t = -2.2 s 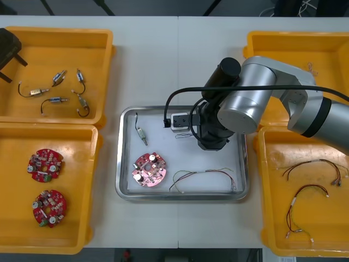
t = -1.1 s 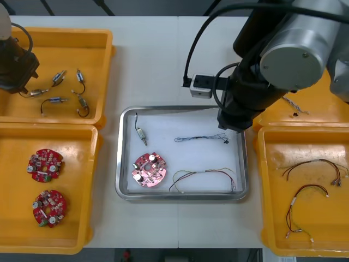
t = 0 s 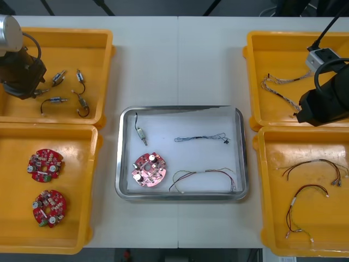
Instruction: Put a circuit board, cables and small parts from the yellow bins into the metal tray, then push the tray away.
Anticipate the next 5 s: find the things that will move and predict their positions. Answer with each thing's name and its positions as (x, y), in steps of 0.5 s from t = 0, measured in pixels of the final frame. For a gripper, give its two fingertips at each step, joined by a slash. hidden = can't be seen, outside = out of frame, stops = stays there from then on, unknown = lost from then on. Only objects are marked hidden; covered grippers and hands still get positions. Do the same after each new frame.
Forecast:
small metal cylindrical part with wire: (34, 92) (34, 93) (34, 93) (33, 92) (31, 85) (49, 78) (75, 76) (106, 92) (136, 109) (146, 130) (148, 131)
left gripper: (44, 82)/(34, 98) (44, 82)/(35, 99) (39, 91)/(36, 97) (37, 90)/(34, 96) (36, 83)/(32, 90) (54, 76)/(49, 81) (79, 74)/(74, 78) (110, 92)/(104, 95) (140, 109)/(134, 112) (150, 130)/(143, 133) (152, 131)/(145, 134)
right gripper: (303, 104)/(297, 121) (328, 104)/(322, 124) (338, 118)/(332, 139) (343, 122)/(336, 144) stops

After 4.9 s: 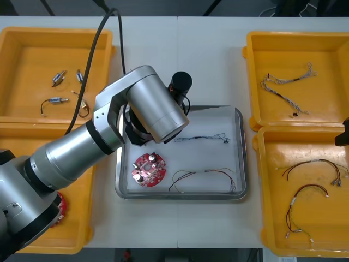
left gripper: (152, 131)/(145, 134) (154, 132)/(146, 135) (159, 127)/(141, 136) (144, 104)/(123, 114) (115, 90)/(98, 104) (69, 93)/(62, 112) (30, 97)/(33, 120) (23, 111)/(27, 132) (19, 122)/(24, 141) (18, 121)/(24, 141) (15, 119)/(22, 140)
right gripper: (344, 123)/(335, 145) (344, 123)/(335, 145) (344, 123)/(335, 145) (342, 124)/(334, 145) (323, 126)/(316, 147) (277, 131)/(273, 150) (236, 139)/(234, 157) (214, 158)/(213, 175) (194, 176)/(194, 194) (188, 188)/(188, 203) (187, 192)/(187, 204)

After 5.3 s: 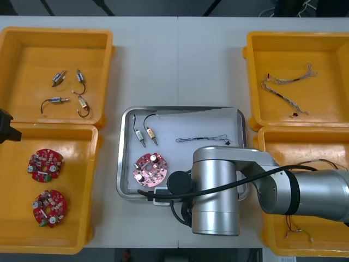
small metal cylindrical part with wire: (150, 132) (151, 134) (152, 119) (153, 104) (154, 88) (151, 74) (150, 57) (152, 43) (149, 32) stops
metal tray: (183, 154) (183, 157) (183, 140) (184, 124) (184, 107) (181, 91) (179, 73) (179, 58) (175, 47) stops
red round circuit board: (150, 170) (150, 172) (151, 155) (152, 138) (153, 121) (149, 105) (149, 87) (150, 72) (146, 59) stops
small metal cylindrical part with wire: (139, 134) (140, 136) (141, 120) (142, 105) (143, 90) (140, 75) (140, 58) (142, 44) (140, 33) stops
grey twisted cable: (204, 139) (206, 143) (205, 127) (205, 112) (204, 96) (200, 81) (198, 64) (198, 51) (196, 42) stops
red, black and yellow cable: (203, 177) (203, 181) (203, 164) (203, 146) (203, 128) (198, 111) (196, 93) (196, 78) (191, 66) (192, 68) (192, 70)
right gripper: (187, 195)/(187, 204) (186, 200)/(186, 204) (186, 181)/(186, 185) (185, 162)/(185, 166) (185, 142)/(185, 147) (183, 125)/(183, 129) (182, 106)/(182, 110) (182, 90)/(182, 94) (178, 76)/(178, 80) (179, 77)/(178, 84) (179, 77)/(178, 88)

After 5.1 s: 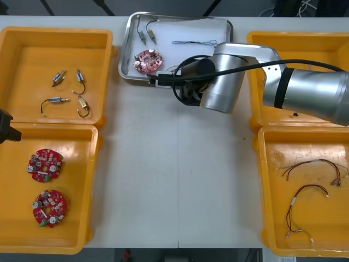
right gripper: (179, 77)/(178, 88) (198, 67)/(196, 81) (237, 55)/(234, 70) (299, 69)/(292, 87) (330, 93)/(324, 111) (348, 114)/(345, 134) (347, 122)/(340, 143) (345, 124)/(336, 146) stops

